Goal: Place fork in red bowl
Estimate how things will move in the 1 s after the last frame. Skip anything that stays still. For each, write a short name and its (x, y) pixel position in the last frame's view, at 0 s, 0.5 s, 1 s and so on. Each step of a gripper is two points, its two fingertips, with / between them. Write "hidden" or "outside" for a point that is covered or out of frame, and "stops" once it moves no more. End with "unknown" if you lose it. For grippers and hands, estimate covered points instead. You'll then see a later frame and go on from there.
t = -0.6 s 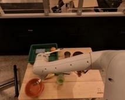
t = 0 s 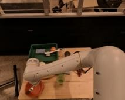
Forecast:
robot's right gripper: (34, 84)/(33, 84) (33, 86)/(29, 84) (37, 88)/(26, 81)

